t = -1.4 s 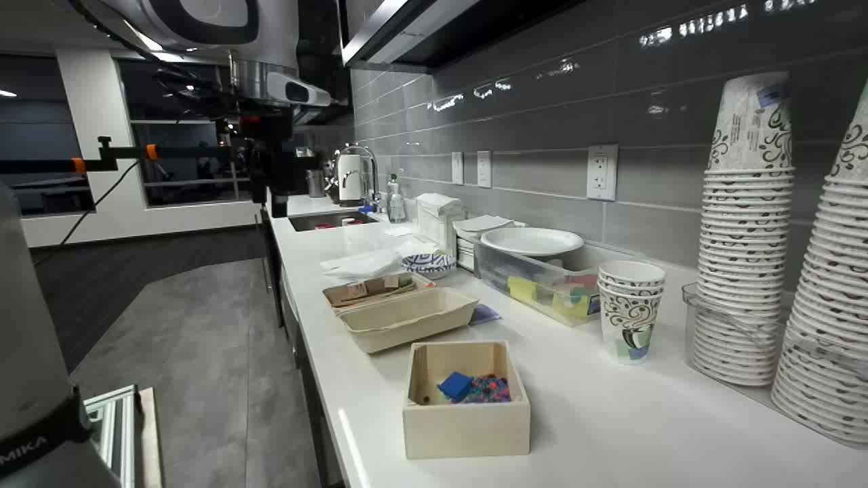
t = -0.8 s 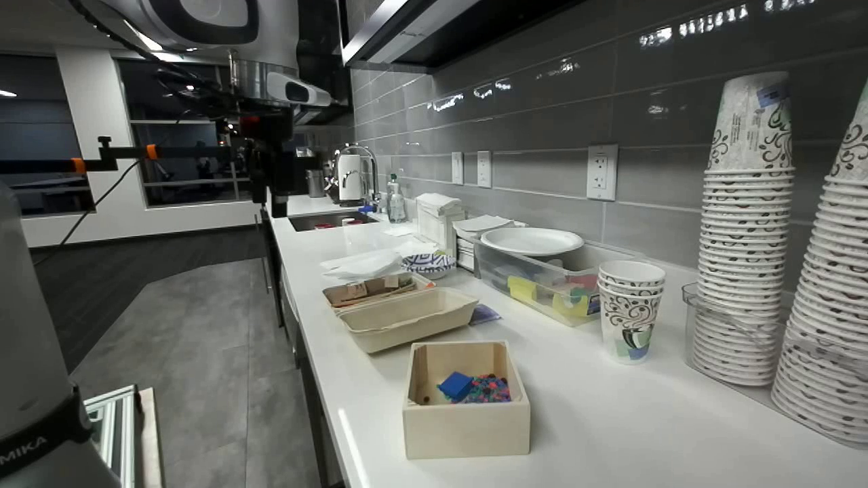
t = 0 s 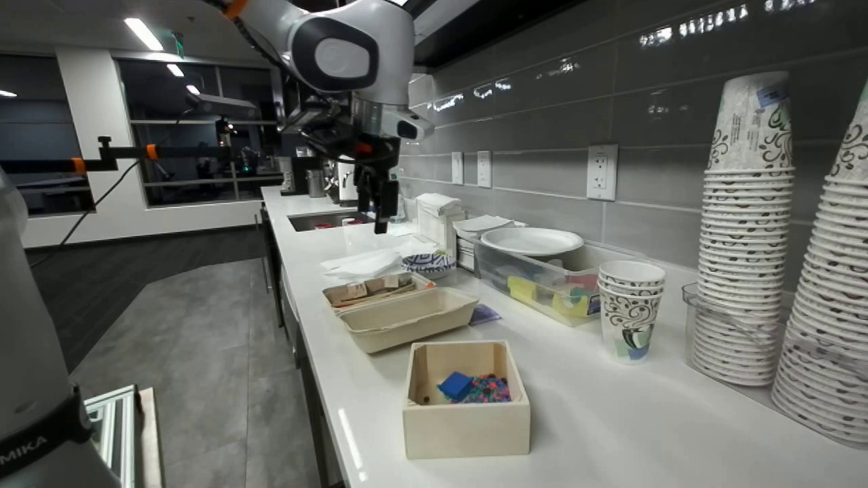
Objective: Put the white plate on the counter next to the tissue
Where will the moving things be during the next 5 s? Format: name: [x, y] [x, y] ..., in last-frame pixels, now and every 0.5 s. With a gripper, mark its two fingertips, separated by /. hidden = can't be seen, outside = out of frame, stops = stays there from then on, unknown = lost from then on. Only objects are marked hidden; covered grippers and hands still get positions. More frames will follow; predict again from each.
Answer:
white paper plate: [532, 241] [532, 241] [532, 241] [532, 241] [532, 241] [532, 241] [532, 241] [530, 240] [519, 232] [498, 214] [476, 196]
gripper: [378, 233]/[361, 213] [467, 232]/[446, 215] [506, 243]/[479, 223] [507, 242]/[481, 222] [514, 242]/[493, 218] [541, 251]/[522, 226] [546, 264]/[528, 237] [545, 271]/[536, 245] [536, 247]/[534, 238] [531, 228]/[530, 226] [498, 207]/[498, 205]

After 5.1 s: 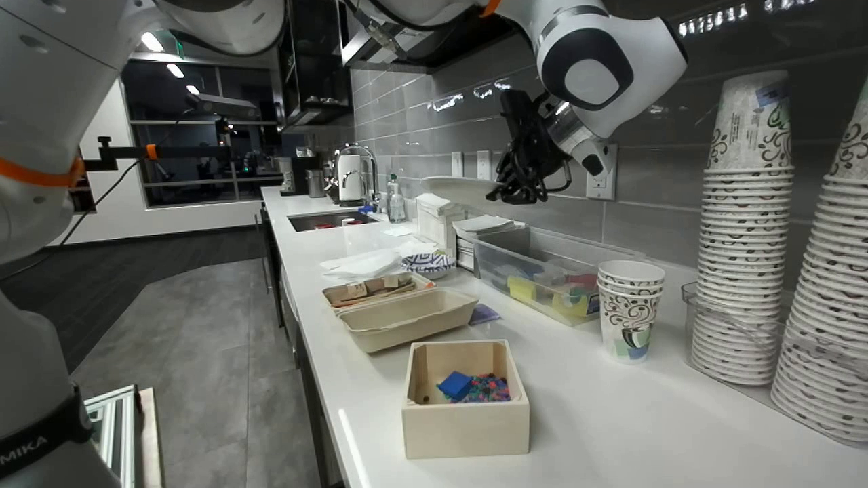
white paper plate: [471, 191] [421, 168] [388, 172] [369, 188] [357, 198] [353, 204] [345, 225] [345, 238] [345, 251] stops
gripper: [490, 203]/[490, 201] [447, 180]/[446, 177] [412, 187]/[412, 185] [384, 203]/[383, 201] [374, 210]/[373, 208] [365, 214]/[365, 213] [356, 232]/[355, 231] [352, 238]/[351, 234] [367, 246]/[356, 230] [400, 223]/[380, 209] [408, 225]/[386, 219]

